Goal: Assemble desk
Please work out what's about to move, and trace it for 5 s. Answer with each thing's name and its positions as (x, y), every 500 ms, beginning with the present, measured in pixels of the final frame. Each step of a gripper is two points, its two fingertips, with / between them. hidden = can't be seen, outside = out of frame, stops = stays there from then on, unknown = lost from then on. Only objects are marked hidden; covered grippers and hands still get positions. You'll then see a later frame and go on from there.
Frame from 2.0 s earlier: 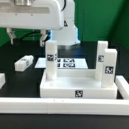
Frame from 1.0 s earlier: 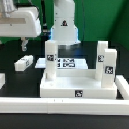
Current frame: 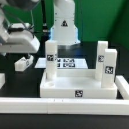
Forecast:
white desk leg: (24, 63) (24, 63) (24, 63) (24, 63) (24, 63) (25, 63) (27, 62) (27, 55) (26, 52) (23, 54) (18, 57)
gripper: (10, 58)/(26, 58) (10, 59)/(26, 60) (11, 63)/(27, 64) (11, 63)/(27, 64) (13, 65)/(29, 66) (17, 66)/(24, 66) (19, 64)/(26, 64) (19, 54)/(26, 53) (18, 55)/(26, 54) (14, 51)/(22, 51) (12, 48)/(21, 48)

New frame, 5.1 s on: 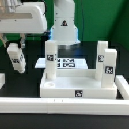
white desk leg: (17, 58) (18, 54) (20, 50) (34, 49) (36, 51) (38, 52) (40, 53) (41, 54) (40, 54) (41, 56) (46, 57)
gripper: (10, 48)/(19, 48) (12, 40)/(22, 40) (11, 36)/(21, 36) (27, 33)/(39, 33) (28, 33)/(40, 33) (34, 34)/(46, 34) (41, 35)/(53, 35) (35, 33)/(47, 34) (37, 35)/(49, 36) (41, 39)/(53, 39) (52, 41)/(63, 41)

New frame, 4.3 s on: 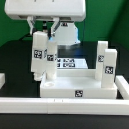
white desk leg: (40, 55) (44, 57) (48, 58) (50, 60) (50, 63) (51, 65) (51, 65) (50, 65) (47, 65) (45, 64) (45, 64)
white desk top with three attached legs: (79, 82) (79, 82) (79, 82) (79, 82) (79, 82) (79, 81) (79, 81) (78, 82) (75, 82) (74, 82) (74, 82)
gripper: (36, 36)/(48, 36) (53, 41)/(64, 41) (49, 40)/(60, 40) (45, 40)/(56, 40) (46, 45)/(58, 45) (47, 47)/(58, 47) (47, 47)/(58, 47) (46, 46)/(57, 47) (41, 45)/(52, 46) (37, 46)/(58, 48) (32, 44)/(57, 46)

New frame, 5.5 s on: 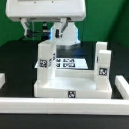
white desk leg: (45, 64) (45, 64) (45, 64) (45, 64) (44, 64) (44, 64) (45, 64) (45, 64) (44, 64) (48, 65) (49, 65)
white desk top with three attached legs: (74, 82) (74, 82) (74, 82) (74, 82) (74, 82) (74, 82) (77, 84) (77, 84) (78, 84) (82, 83) (83, 83)
gripper: (31, 38)/(56, 38) (37, 47)/(61, 46) (33, 51)/(57, 49) (32, 53)/(56, 53) (36, 53)/(50, 54) (38, 54)/(49, 54) (39, 54)/(49, 54) (39, 53)/(47, 55) (39, 53)/(43, 55) (46, 53)/(46, 56) (49, 53)/(47, 57)

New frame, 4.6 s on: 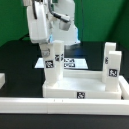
white desk leg: (49, 65) (49, 65) (50, 65) (50, 65) (50, 65) (50, 65) (50, 65) (50, 65) (53, 64) (55, 65) (56, 65)
gripper: (47, 53)/(46, 56) (49, 53)/(47, 57) (45, 53)/(53, 57) (41, 54)/(58, 56) (38, 55)/(60, 55) (39, 56)/(58, 54) (43, 55)/(54, 55) (44, 55)/(54, 55) (47, 55)/(54, 56) (52, 54)/(54, 56) (52, 54)/(56, 58)

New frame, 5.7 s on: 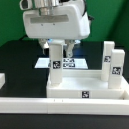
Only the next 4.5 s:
gripper: (49, 55)/(66, 57) (45, 55)/(68, 55) (44, 56)/(69, 56) (50, 57)/(61, 56) (50, 57)/(61, 56) (50, 56)/(60, 57) (49, 57)/(57, 58) (49, 57)/(53, 58) (49, 56)/(56, 59) (48, 57)/(66, 59)

